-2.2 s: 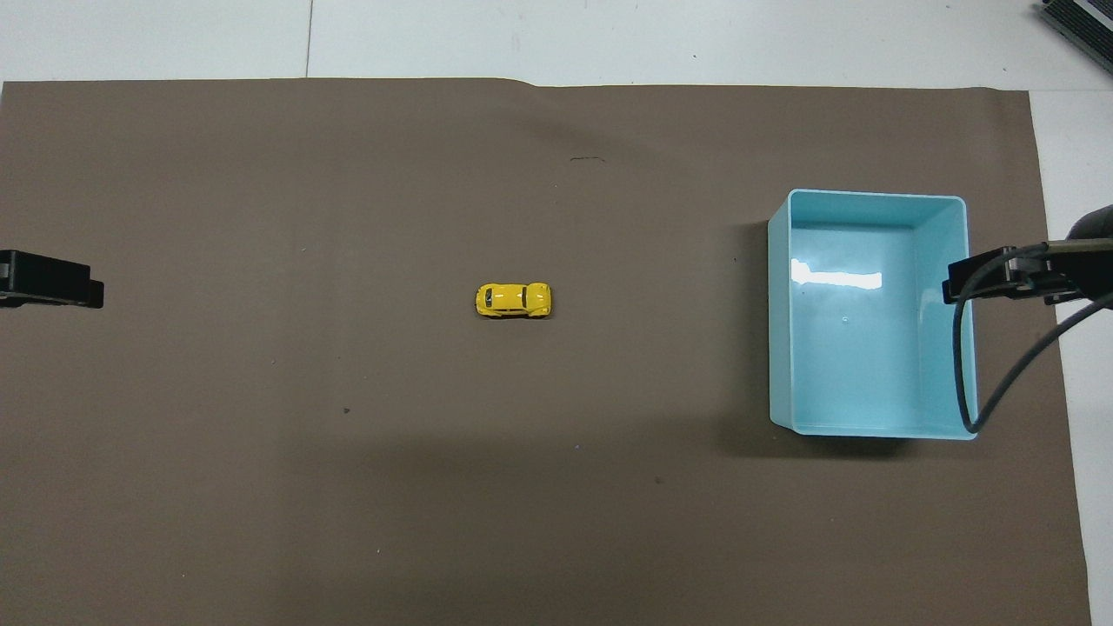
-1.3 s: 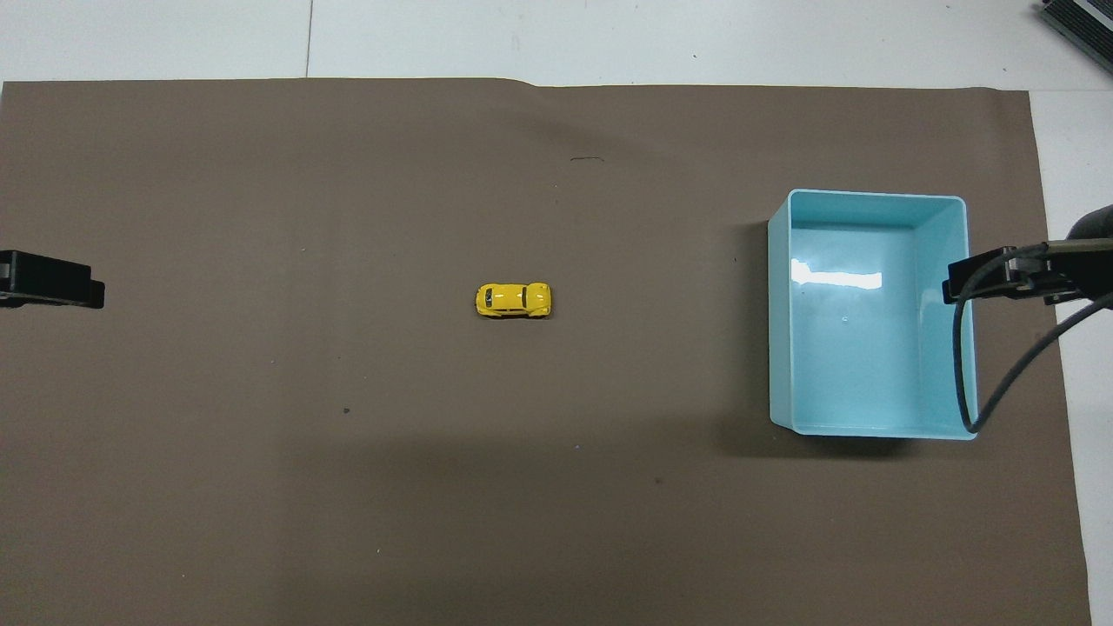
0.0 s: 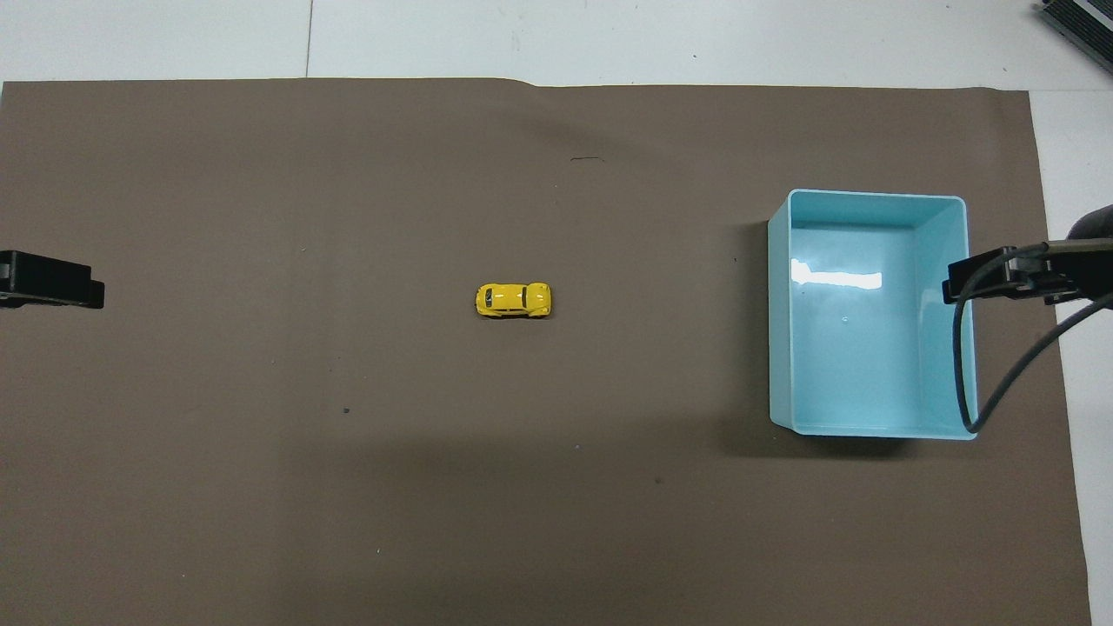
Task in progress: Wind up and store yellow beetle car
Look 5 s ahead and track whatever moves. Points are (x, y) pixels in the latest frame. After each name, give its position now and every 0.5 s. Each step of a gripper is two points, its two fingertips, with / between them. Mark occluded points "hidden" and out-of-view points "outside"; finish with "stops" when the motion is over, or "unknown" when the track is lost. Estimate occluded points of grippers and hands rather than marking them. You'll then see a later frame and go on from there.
robot's left gripper: (91, 294)/outside (91, 294)/outside (91, 294)/outside (91, 294)/outside (93, 296)/outside (98, 288)/outside (124, 269)/(29, 322) (133, 257)/(48, 323) (126, 256)/(43, 323) (140, 244)/(73, 323) (236, 210)/(217, 300)

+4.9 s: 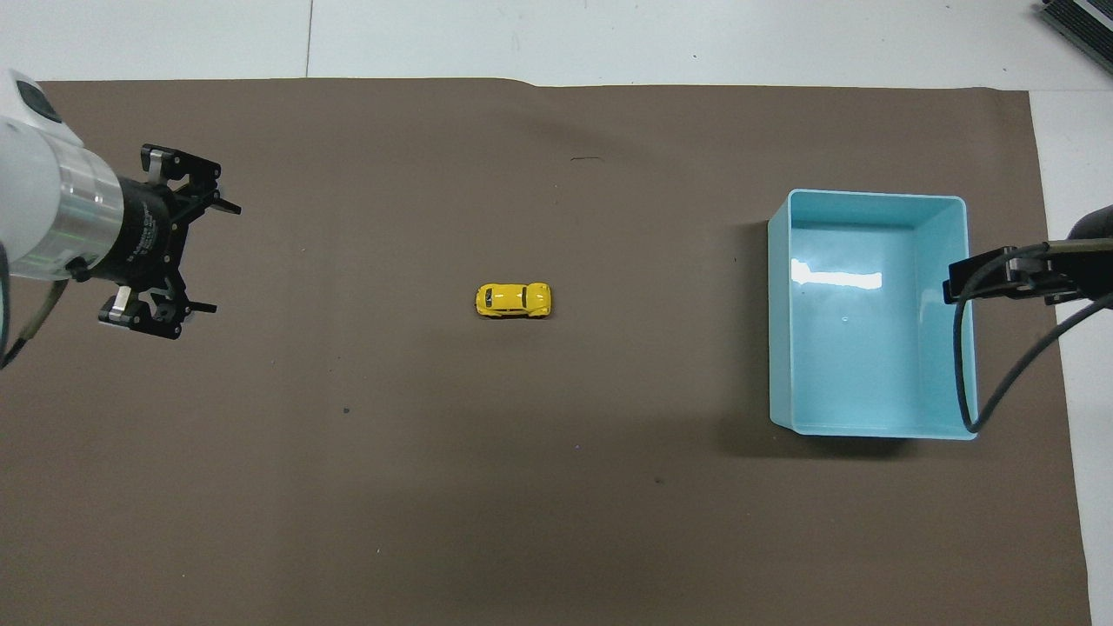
yellow beetle toy car: (513, 301) (513, 301) (513, 301) (513, 301) (513, 301) (513, 301) (515, 302) (517, 306) (517, 311) (487, 311) (449, 313)
robot's left gripper: (224, 211)/(201, 302) (305, 202)/(311, 287) (409, 244)/(416, 315) (461, 248)/(472, 315) (488, 256)/(500, 320) (515, 281)/(526, 340) (507, 282)/(519, 339) (511, 296)/(516, 324) (508, 297)/(510, 325) (476, 297)/(479, 324) (439, 297)/(441, 325)

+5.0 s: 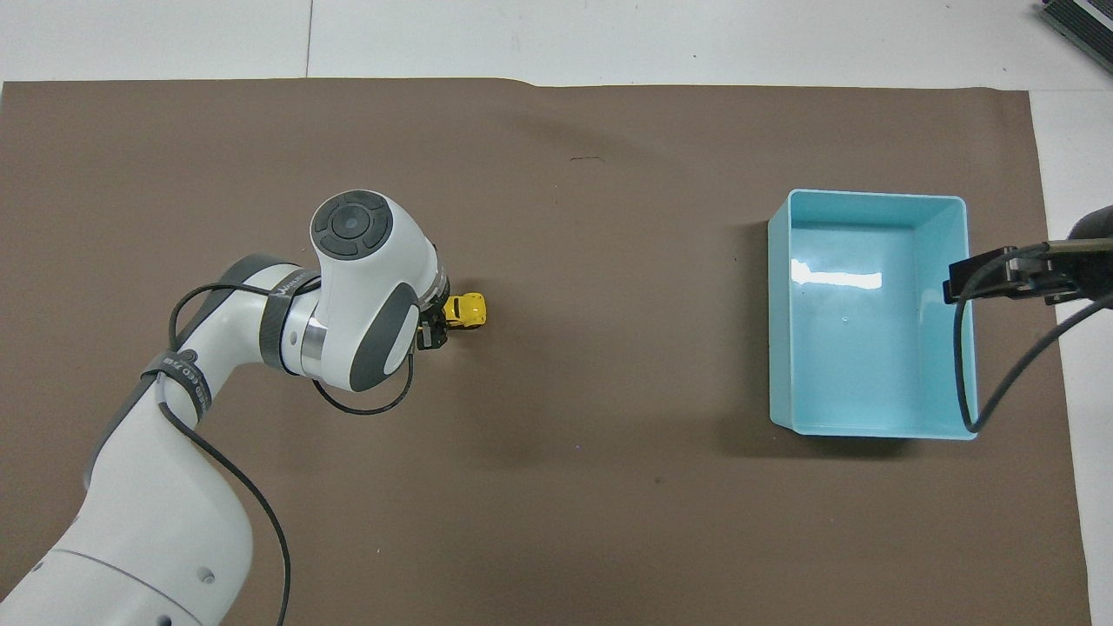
yellow beetle toy car: (449, 313) (461, 311) (560, 303) (685, 287) (723, 282) stops
robot's left gripper: (440, 297)/(441, 325) (425, 278)/(428, 332) (421, 271)/(425, 331) (421, 270)/(425, 330) (422, 268)/(425, 328) (408, 255)/(413, 316) (378, 220)/(384, 286) (319, 185)/(320, 260) (266, 177)/(244, 256) (248, 204)/(183, 261) (180, 244)/(90, 262)
robot's right gripper: (1047, 293)/(952, 292) (1047, 293)/(952, 292) (1047, 293)/(952, 292) (1047, 293)/(952, 292) (1047, 293)/(952, 292) (1046, 293)/(951, 292) (1033, 293)/(939, 295) (977, 276)/(889, 278) (911, 276)/(829, 266) (883, 285)/(806, 257) (826, 292)/(765, 246)

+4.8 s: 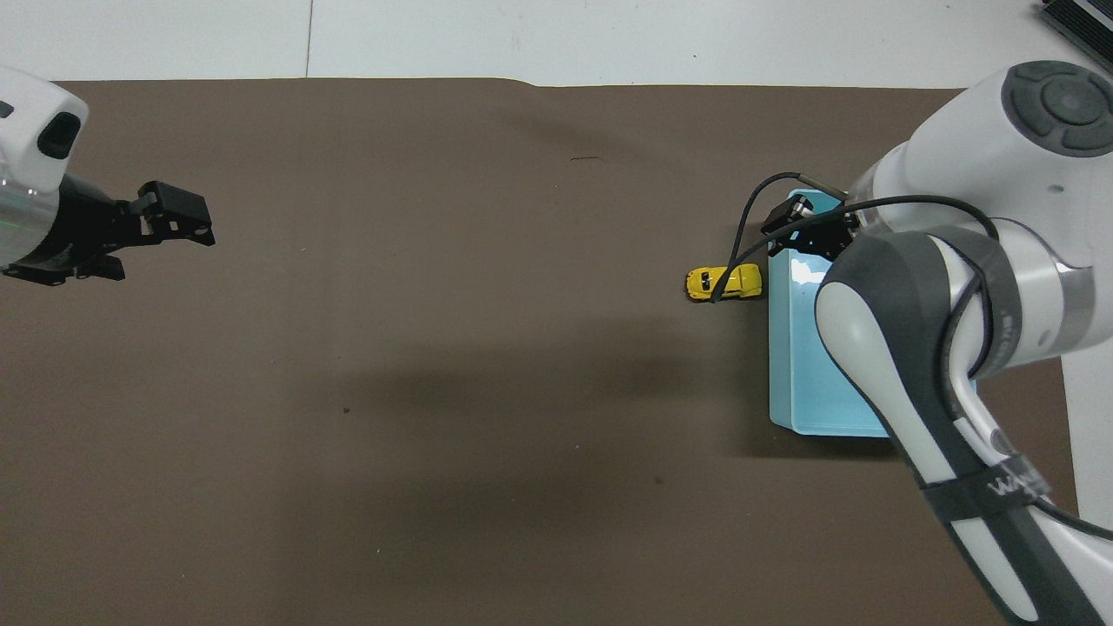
yellow beetle toy car: (723, 282) (723, 282) (723, 282) (723, 282) (723, 282) (723, 282) (723, 282) (719, 282) (728, 271) (741, 272) (760, 275)
robot's left gripper: (202, 235)/(116, 266) (155, 255)/(60, 264) (108, 288)/(0, 293) (99, 296)/outside (100, 284)/outside stops
robot's right gripper: (843, 290)/(776, 250) (797, 288)/(755, 229) (756, 285)/(737, 220) (734, 295)/(722, 235) (725, 305)/(713, 247) (725, 308)/(712, 252) (722, 295)/(715, 266) (717, 297)/(710, 268) (727, 287)/(720, 258) (740, 290)/(732, 259) (761, 299)/(752, 264)

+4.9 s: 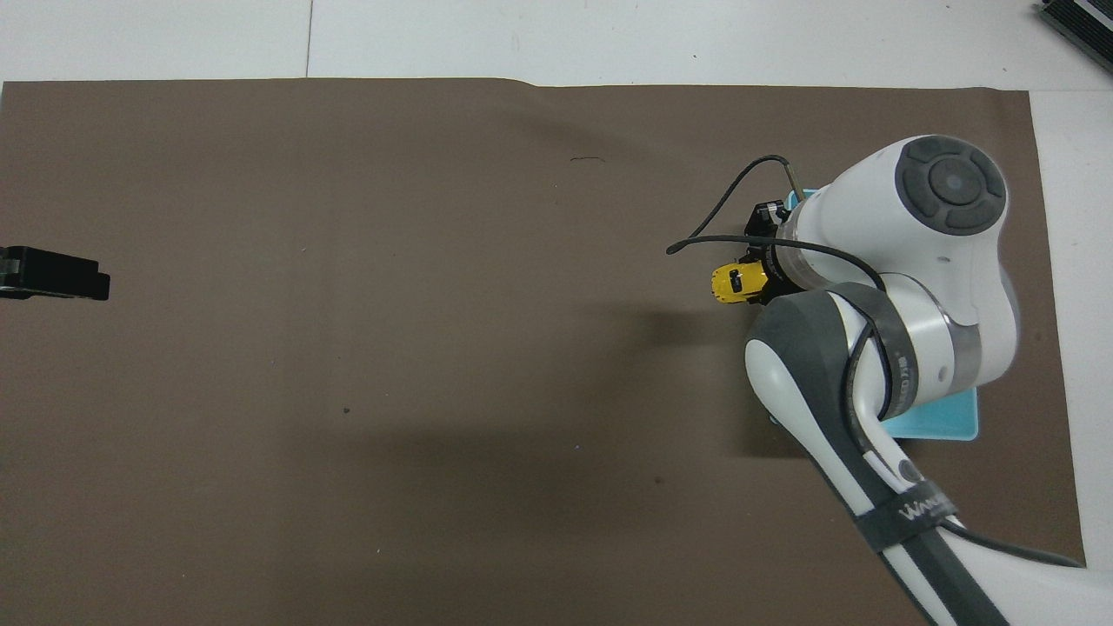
yellow beetle toy car: (757, 277) (779, 270) (835, 261) (893, 254) (944, 250) (965, 252) (942, 267) (907, 286) (876, 310) (861, 330) (852, 334)
robot's right gripper: (757, 297)/(748, 263) (793, 288)/(776, 252) (842, 277)/(814, 246) (897, 267)/(863, 243) (962, 261)/(922, 248) (995, 256)/(952, 254) (962, 270)/(922, 271) (920, 289)/(885, 291) (890, 312)/(858, 314) (871, 335)/(841, 336) (892, 327)/(831, 328)

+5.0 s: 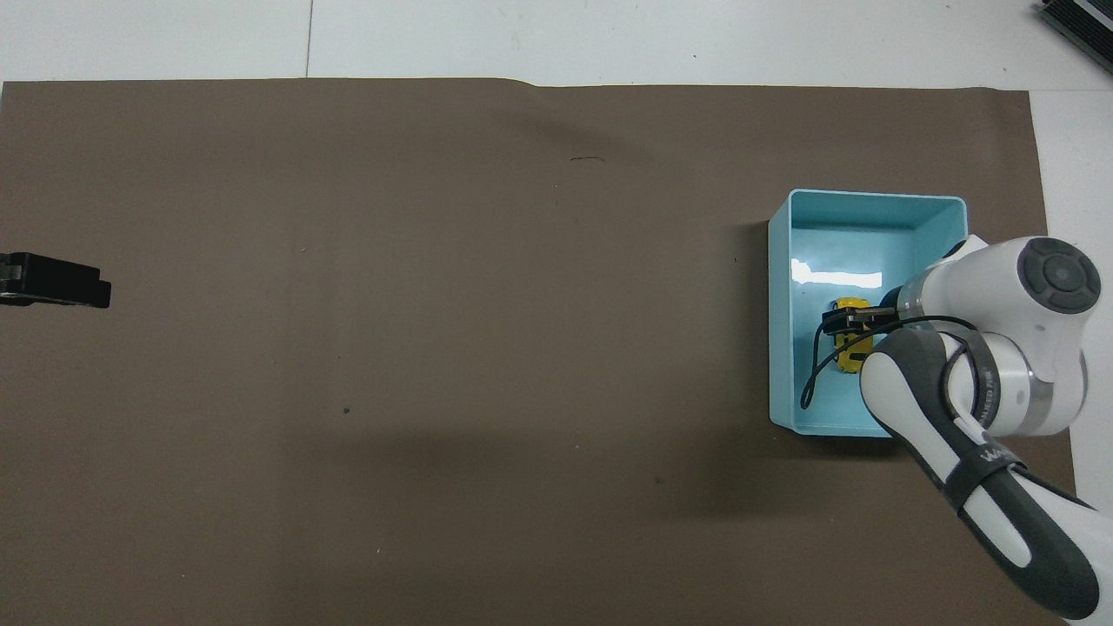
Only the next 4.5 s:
robot's right gripper: (891, 328)/(830, 328) (923, 302)/(855, 302) (948, 290)/(876, 290) (1005, 278)/(923, 278) (1046, 277)/(956, 277) (1060, 281)/(967, 281) stops

